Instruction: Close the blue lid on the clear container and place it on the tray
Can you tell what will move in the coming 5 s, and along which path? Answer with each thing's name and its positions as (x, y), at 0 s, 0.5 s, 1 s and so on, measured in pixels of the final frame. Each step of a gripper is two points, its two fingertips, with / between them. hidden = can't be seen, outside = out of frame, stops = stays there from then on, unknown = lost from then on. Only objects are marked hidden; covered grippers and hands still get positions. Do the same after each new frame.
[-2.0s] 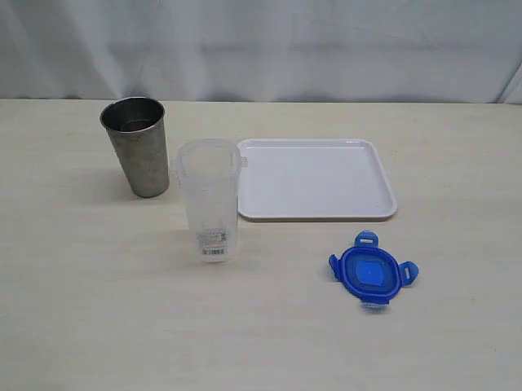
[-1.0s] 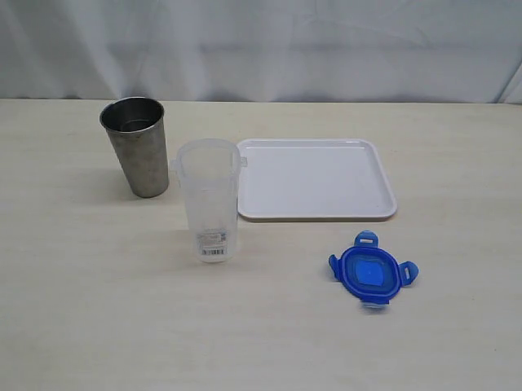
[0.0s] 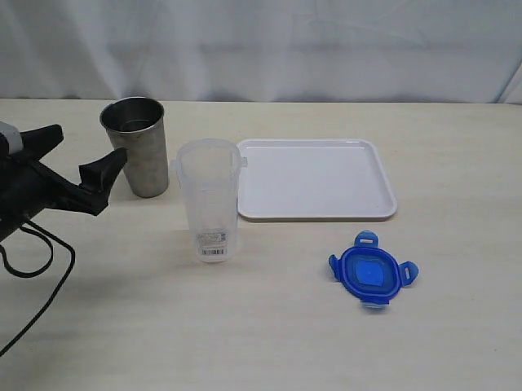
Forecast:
steel cup: (139, 147) (139, 147) (139, 147) (139, 147) (139, 147) (139, 147) (141, 147) (148, 148) (147, 137) (146, 126) (147, 106)
robot's left gripper: (65, 129)/(124, 151) (101, 143)/(151, 164) (115, 141)/(161, 161) (122, 124)/(167, 143) (120, 125)/(166, 144) (130, 122)/(174, 142) (133, 123)/(171, 140) (149, 128)/(183, 150) (151, 127)/(184, 149) (148, 105)/(183, 127) (141, 60)/(179, 85)

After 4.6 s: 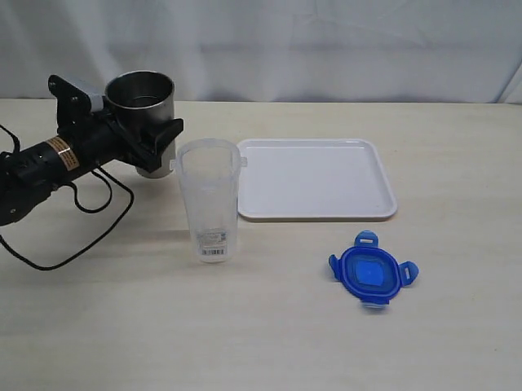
steel cup: (146, 124) (147, 101) (151, 89) (158, 92) (162, 93) stops
robot's left gripper: (147, 98)/(182, 121) (142, 54)/(180, 81) (160, 61)/(193, 100) (166, 61)/(195, 110) (174, 61)/(200, 114) (172, 58)/(196, 115) stops

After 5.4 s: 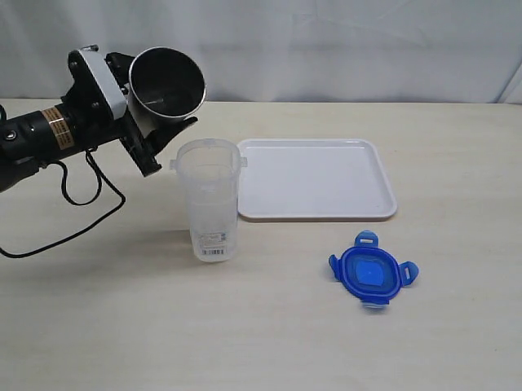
steel cup: (161, 95) (125, 86) (135, 82) (151, 102) (154, 107) (156, 107) stops
robot's left gripper: (168, 64)/(196, 115) (119, 58)/(163, 77) (128, 60)/(168, 67) (144, 81)/(180, 92) (146, 84)/(181, 94) (150, 86)/(185, 97) (151, 87)/(186, 99) (154, 89)/(192, 102) (157, 91)/(194, 105) (156, 95)/(193, 109) (158, 98)/(199, 116)

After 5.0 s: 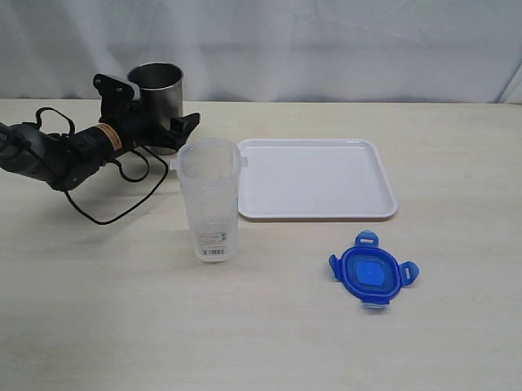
robot's left gripper: (158, 98)/(199, 116) (160, 104)/(200, 125) (157, 104)/(196, 121) (131, 101)/(173, 118) (119, 121)/(162, 138) (54, 101)/(115, 117) outside/(16, 150) outside/(45, 184) (100, 288)/(140, 284) (131, 217)/(173, 225) outside/(51, 133)

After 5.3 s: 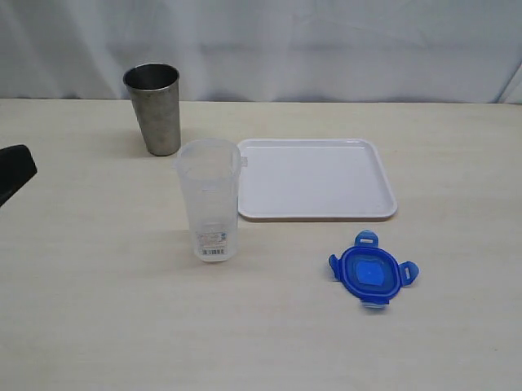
robot's left gripper: outside/(32, 150) outside/(21, 139) outside outside outside outside stops
robot's right gripper: outside outside outside outside outside outside outside outside outside (512, 157)/outside (426, 256)/(462, 263)

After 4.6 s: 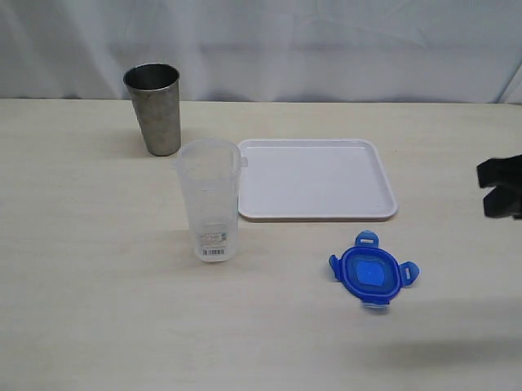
blue lid: (371, 272) (371, 272) (370, 272) (370, 272) (377, 258) (370, 195) (335, 93) (256, 62) hidden hidden hidden
robot's right gripper: (486, 202)/(514, 205) (421, 261)/(455, 268) (403, 265)/(434, 273) (394, 267)/(417, 271) (404, 255)/(408, 256) (386, 187)/(390, 186) (371, 47)/(376, 44) (257, 36)/(259, 30) (204, 46)/(205, 40) (217, 51)/(217, 45) (204, 75)/(205, 70)

